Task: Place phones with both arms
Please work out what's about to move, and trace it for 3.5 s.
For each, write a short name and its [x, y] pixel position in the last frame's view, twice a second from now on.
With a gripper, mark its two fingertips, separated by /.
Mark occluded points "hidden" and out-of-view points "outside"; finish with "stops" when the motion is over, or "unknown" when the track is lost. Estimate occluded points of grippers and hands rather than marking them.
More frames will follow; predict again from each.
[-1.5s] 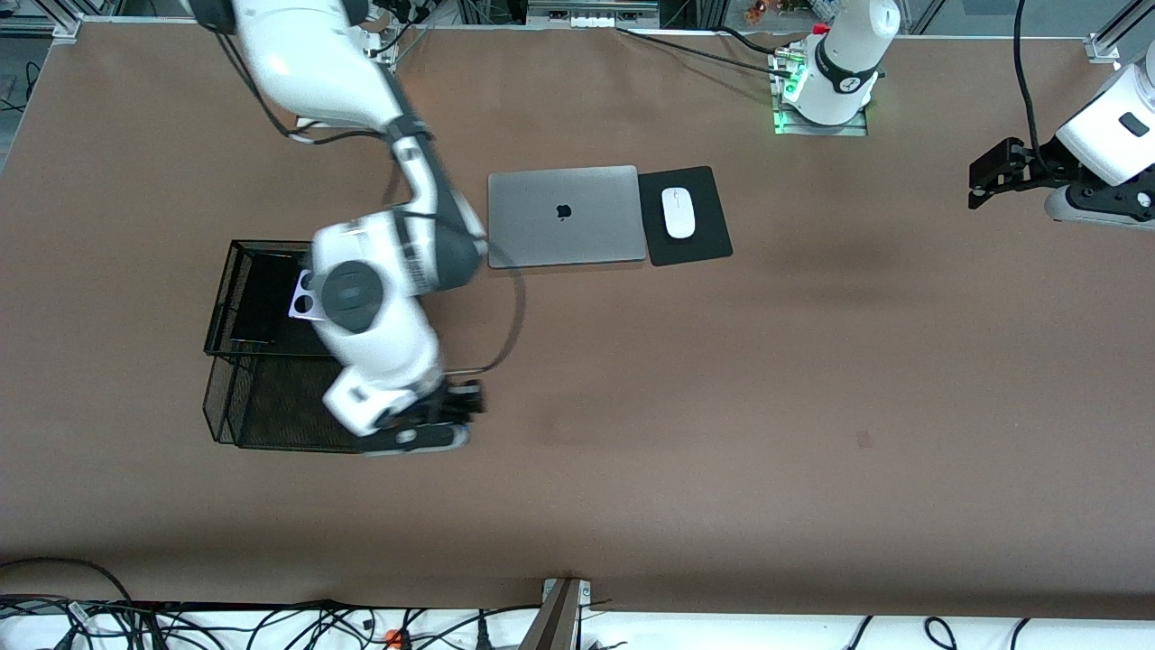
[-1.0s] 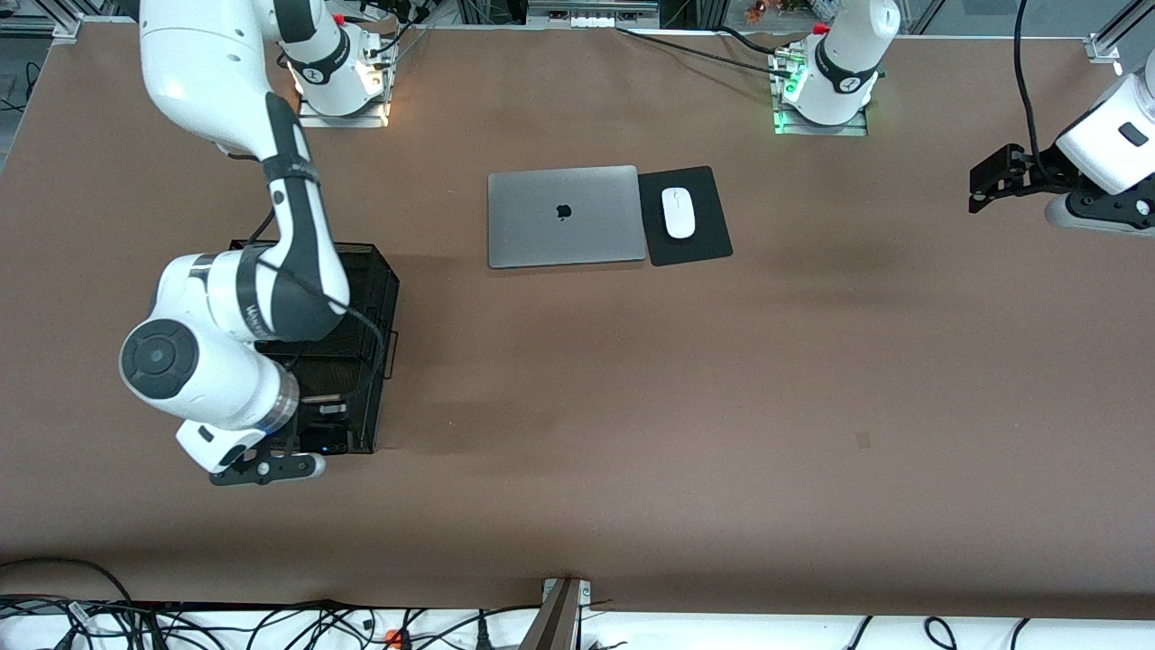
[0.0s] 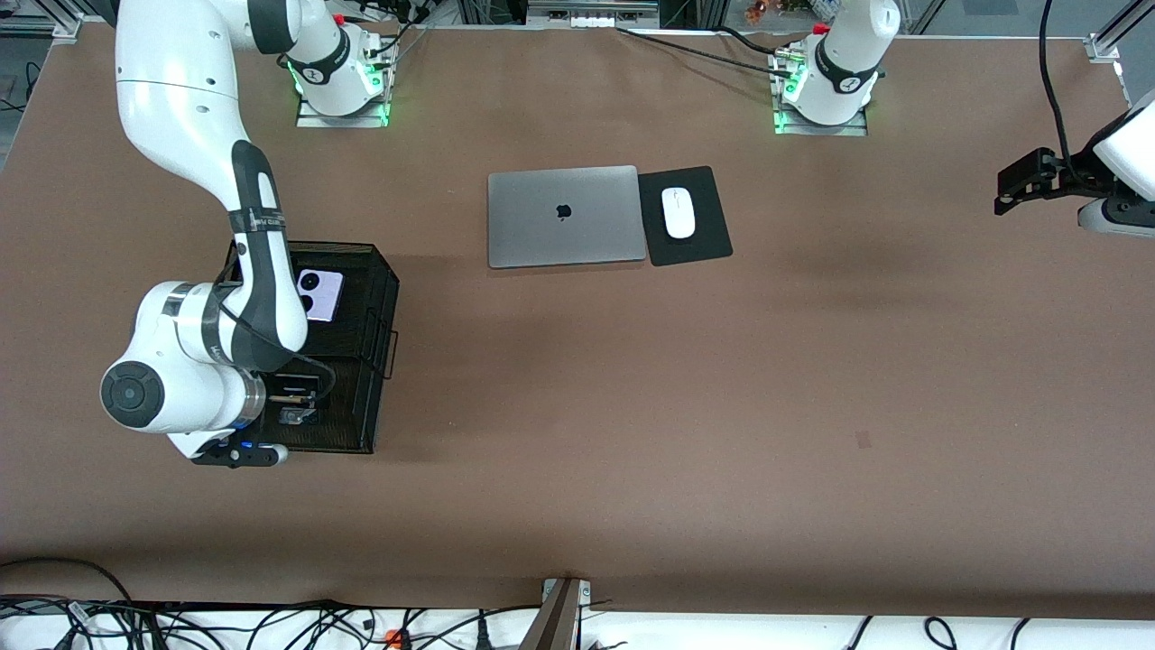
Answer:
robot's right gripper: [281, 398]/[322, 399] [269, 396]/[318, 400] [224, 359]/[274, 364] [164, 311]/[217, 317] [88, 285]/[153, 289] [110, 300]/[174, 301] [120, 285]/[185, 285] [130, 279]/[195, 284]

